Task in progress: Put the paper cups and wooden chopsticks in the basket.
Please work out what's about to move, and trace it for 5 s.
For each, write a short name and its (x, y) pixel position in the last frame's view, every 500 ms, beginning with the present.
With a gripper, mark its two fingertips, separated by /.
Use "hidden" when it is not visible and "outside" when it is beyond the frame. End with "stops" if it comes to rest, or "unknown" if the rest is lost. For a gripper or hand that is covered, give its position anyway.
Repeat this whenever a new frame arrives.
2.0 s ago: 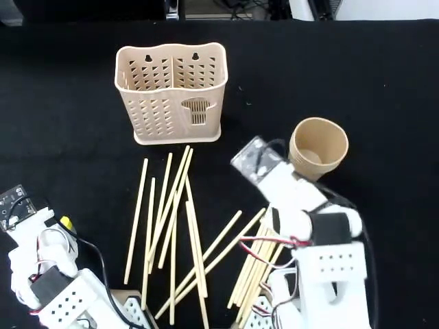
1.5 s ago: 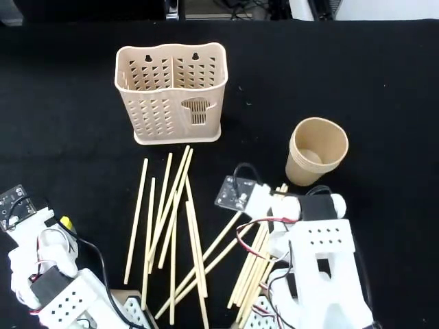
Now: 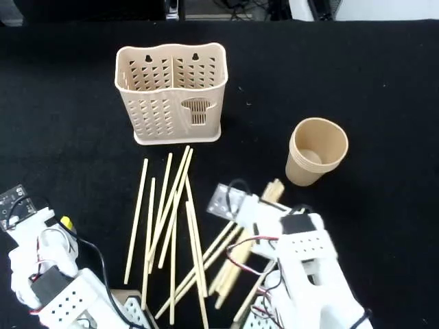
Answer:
wooden chopstick: (214, 256) (213, 255) (213, 255) (213, 255) (213, 255) (213, 255) (213, 255) (212, 254) (208, 252) stops
wooden chopstick: (240, 239) (235, 232) (235, 232) (235, 232) (235, 232) (235, 232) (235, 232) (233, 231) (228, 229) (228, 227) (229, 225)
wooden chopstick: (247, 235) (240, 230) (240, 230) (240, 230) (240, 230) (240, 230) (240, 230) (239, 229) (234, 228) stops
wooden chopstick: (250, 239) (244, 233) (244, 233) (244, 233) (244, 233) (244, 233) (244, 233) (243, 233) (237, 232) stops
wooden chopstick: (244, 249) (228, 235) (228, 235) (228, 235) (228, 235) (228, 235) (228, 235) (225, 234) (215, 229) stops
wooden chopstick: (248, 243) (230, 239) (230, 239) (230, 239) (230, 239) (230, 239) (230, 239) (228, 238) (222, 235) stops
wooden chopstick: (270, 264) (270, 264) (270, 264) (267, 262) (255, 252) (254, 251) (255, 249) (254, 241) (240, 235) stops
right gripper: (263, 237)/(270, 231) (260, 223)/(268, 217) (273, 235)/(280, 229) (280, 244)/(287, 238) (263, 238)/(270, 232) (261, 234)/(269, 228) (264, 242)/(270, 235) (257, 239)/(264, 233) (242, 236)/(249, 230) (240, 231)/(247, 225) (238, 226)/(245, 219)

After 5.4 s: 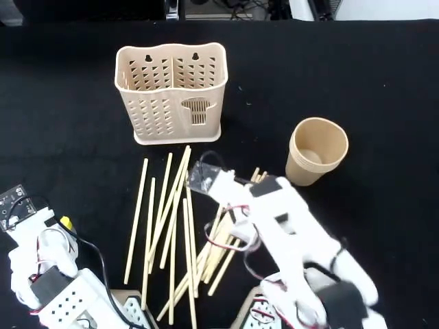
wooden chopstick: (136, 221) (136, 221) (136, 221) (136, 221) (136, 221) (136, 221) (136, 221) (133, 219) (125, 216) (115, 220) (106, 224)
wooden chopstick: (148, 244) (148, 244) (148, 244) (148, 244) (148, 244) (148, 244) (146, 243) (137, 238) (131, 237) (123, 235) (115, 232)
wooden chopstick: (173, 258) (169, 258) (167, 258) stops
wooden chopstick: (191, 234) (182, 232) (180, 232) stops
wooden chopstick: (189, 265) (174, 262) (171, 262) stops
wooden chopstick: (196, 263) (189, 260) (188, 258) (188, 258) (188, 258) (188, 258) (188, 256) (191, 249) stops
wooden chopstick: (206, 250) (202, 238) (202, 234) stops
wooden chopstick: (229, 223) (217, 222) stops
wooden chopstick: (233, 225) (220, 216) (225, 218) stops
wooden chopstick: (236, 228) (228, 221) stops
wooden chopstick: (213, 228) (209, 215) (206, 210) stops
wooden chopstick: (219, 232) (202, 225) (200, 224) stops
left gripper: (67, 219)/(60, 223) (67, 219)/(60, 223) (68, 216)/(61, 219) (87, 206)/(73, 206) (136, 215)/(105, 209) (157, 212)/(125, 207) (155, 216)/(129, 210) (141, 208)/(131, 206) (138, 202)/(126, 200) (134, 206)/(118, 203) (130, 210)/(110, 206)
right gripper: (237, 221)/(244, 215) (217, 212)/(224, 206) (222, 202)/(229, 197) (263, 201)/(270, 195) (256, 208)/(264, 203) stops

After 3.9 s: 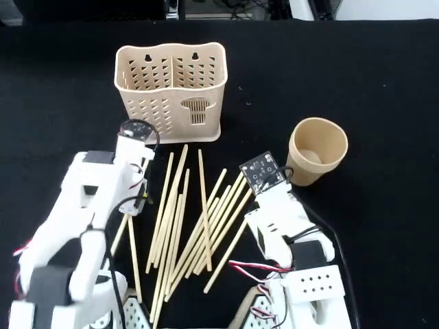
wooden chopstick: (127, 215) (117, 219) (108, 223) (98, 228) (99, 226) (100, 224) (99, 223) (96, 224) (93, 225) (92, 228) (91, 228)
wooden chopstick: (132, 238) (124, 235) (116, 232) (108, 230) (108, 229) (108, 229) (106, 229) (101, 228) (96, 228) stops
left gripper: (139, 202)/(128, 199) (135, 205)/(120, 202) (131, 209)/(112, 205) (126, 213)/(104, 208) (125, 212)/(104, 208) (123, 211)/(104, 207) (120, 209)/(103, 206) (115, 208)/(100, 206) (110, 207)/(97, 205) (110, 208)/(98, 205) (111, 210)/(99, 208)

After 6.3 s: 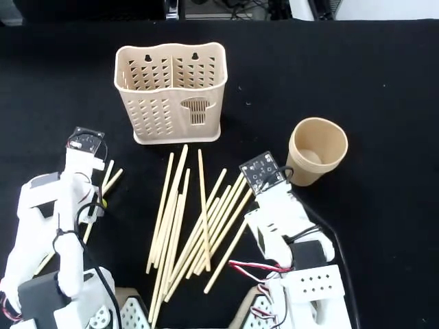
wooden chopstick: (78, 222) (80, 221) (82, 221) (73, 203) (56, 172) (40, 142) (64, 148) (95, 170) (122, 200) (132, 205) (135, 206)
wooden chopstick: (92, 221) (89, 222) (86, 222) (75, 205) (58, 174) (42, 144) (66, 151) (96, 174) (123, 203) (133, 210) (136, 211)
left gripper: (104, 206)/(89, 204) (99, 208)/(87, 206) (95, 210)/(86, 208) (79, 189)/(71, 188) (55, 152)/(47, 154) (32, 115)/(23, 119) (64, 138)/(55, 140) (100, 167)/(91, 167) (129, 192)/(121, 190) (141, 198)/(133, 196) (145, 198)/(136, 196)
right gripper: (256, 210)/(263, 206) (256, 210)/(263, 206) (256, 210)/(263, 206) (256, 210)/(263, 206) (256, 210)/(263, 206) (256, 210)/(263, 206) (256, 210)/(263, 206) (257, 206)/(265, 202) (264, 187)/(272, 182) (277, 151)/(285, 147) (302, 140)/(312, 137)

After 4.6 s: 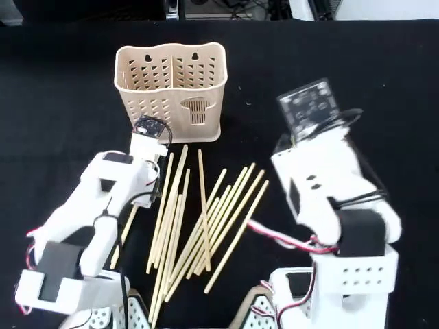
stack of paper cups: (316, 151) (316, 151) (316, 151) (316, 151) (316, 152) (315, 152) (313, 146) (304, 124) (296, 102) (278, 81) (268, 66)
left gripper: (144, 200)/(136, 197) (146, 198)/(136, 195) (148, 193)/(135, 190) (147, 193)/(134, 189) (146, 193)/(134, 189) (146, 193)/(134, 189) (143, 182)/(130, 179) (132, 142)/(117, 140) (122, 101)/(103, 101) (122, 77)/(100, 78) (134, 77)/(115, 78)
right gripper: (280, 141)/(288, 137) (310, 139)/(321, 136) (327, 130)/(342, 127) (336, 131)/(352, 126) (340, 135)/(356, 129) (336, 143)/(347, 139) (330, 142)/(339, 139) (325, 117)/(333, 113) (319, 92)/(328, 88) (300, 69)/(309, 64) (290, 55)/(300, 49)

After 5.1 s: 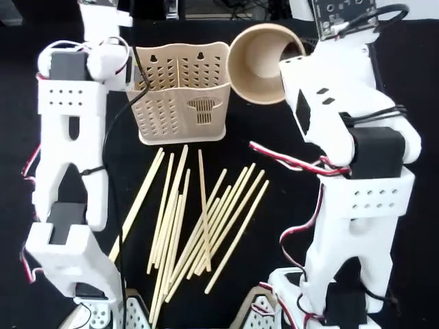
stack of paper cups: (267, 64) (227, 46) (213, 47) (209, 59) (205, 70) (202, 80) (202, 81) (201, 82) (201, 81) (202, 78) (203, 74)
left gripper: (136, 77)/(117, 77) (141, 89)/(125, 88) (141, 91)/(127, 90) (140, 91)/(127, 90) (140, 91)/(126, 90) (140, 92)/(127, 90) (141, 94)/(128, 93) (142, 96)/(130, 95) (144, 97)/(131, 96) (148, 91)/(130, 90) (151, 86)/(129, 85)
right gripper: (288, 53)/(298, 47) (248, 36)/(257, 31) (233, 36)/(242, 32) (227, 48)/(236, 43) (221, 59)/(230, 55) (217, 69)/(226, 64) (215, 73)/(226, 66) (214, 77)/(227, 69) (220, 81)/(234, 71) (255, 83)/(271, 74) (291, 84)/(308, 77)

